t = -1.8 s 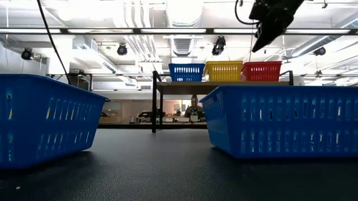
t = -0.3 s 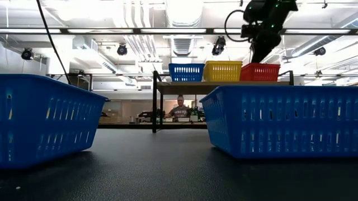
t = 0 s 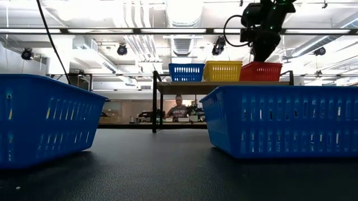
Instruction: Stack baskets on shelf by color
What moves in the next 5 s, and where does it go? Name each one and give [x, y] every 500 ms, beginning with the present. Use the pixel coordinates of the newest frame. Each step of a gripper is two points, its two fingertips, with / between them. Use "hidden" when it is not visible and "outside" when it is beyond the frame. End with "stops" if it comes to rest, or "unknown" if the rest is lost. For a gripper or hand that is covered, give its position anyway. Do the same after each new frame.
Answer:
left gripper: outside outside outside outside outside outside outside outside outside [46, 87]/[53, 85] [45, 96]/[53, 94]
right gripper: [254, 66]/[258, 67] [251, 66]/[258, 66] [244, 64]/[247, 63] [244, 24]/[262, 27] [240, 19]/[260, 25] [235, 23]/[254, 31] [230, 28]/[248, 37] [226, 33]/[243, 40] [224, 27]/[242, 38] [226, 30]/[244, 40] [227, 33]/[245, 42]

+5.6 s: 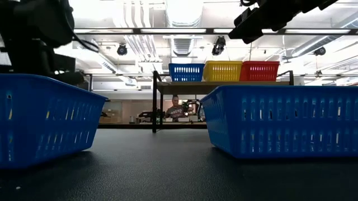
yellow slotted basket: [48, 114] [48, 114] [106, 59] [140, 17] [147, 10] [154, 4] [187, 13] [212, 28] [218, 46] [220, 60] [222, 68]
left gripper: [42, 114]/[54, 113] [48, 116]/[51, 114] [83, 54]/[86, 52] outside outside outside outside outside outside outside outside
right gripper: [229, 36]/[247, 44] [230, 36]/[248, 45] [228, 9]/[246, 25] outside outside outside [202, 12]/[205, 13] [207, 23]/[210, 24] [211, 44]/[213, 45] [211, 58]/[214, 59] [213, 55]/[216, 58]

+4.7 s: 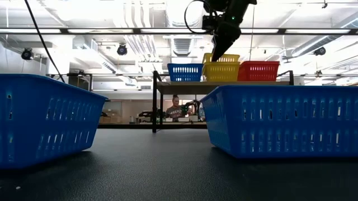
blue slotted basket: [285, 121] [285, 121] [285, 121] [285, 121] [285, 121] [285, 121] [280, 118] [247, 64] [220, 34] [206, 42] [191, 50]
right gripper: [212, 61]/[214, 61] [214, 45]/[217, 47] [216, 30]/[218, 31] outside outside [348, 77]/[342, 75] [341, 100]/[335, 97] outside outside outside [184, 48]/[186, 48]

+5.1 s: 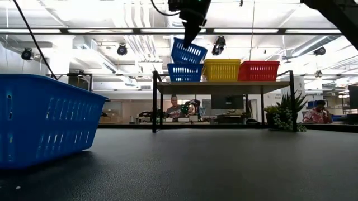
blue slotted basket: [189, 52] [186, 60] [185, 64] [185, 71] stops
blue slotted basket: [46, 121] [46, 121] [46, 121] [46, 121] [46, 121] [46, 121] [46, 121] [46, 121] [46, 121] [46, 121] [53, 119]
right gripper: [184, 48]/[186, 48] [183, 48]/[185, 48] [181, 40]/[183, 41] [170, 54]/[172, 55] [187, 22]/[190, 24] [217, 18]/[220, 19] [264, 38]/[268, 38] [256, 39]/[263, 40] [167, 41]/[183, 49] [79, 44]/[103, 59] [68, 78]/[84, 89]

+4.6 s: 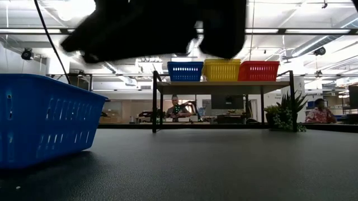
blue slotted basket: [46, 121] [55, 119] [80, 99] [152, 26] [175, 29] [184, 49] [186, 57] [186, 64] [186, 68] stops
right gripper: [62, 45]/[87, 61] [69, 87]/[83, 96] [91, 98]/[96, 102] [159, 11]/[163, 14] [173, 25]/[176, 26] [181, 48]/[183, 48] [183, 56]/[185, 56] [184, 57]/[186, 58] [183, 40]/[186, 44] [186, 13]/[189, 16] [298, 21]/[295, 18]

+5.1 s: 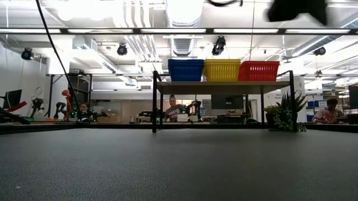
red slotted basket: hidden hidden hidden [351, 104] [275, 25] [229, 16] [238, 46] [255, 51] [259, 57] [258, 63] [259, 69]
right gripper: [325, 24]/[321, 20] outside outside outside [287, 6]/[290, 5] [229, 4]/[232, 4] [238, 41]/[240, 40] [256, 47]/[258, 47] [258, 55]/[261, 54] [256, 53]/[259, 53] [259, 46]/[262, 45]

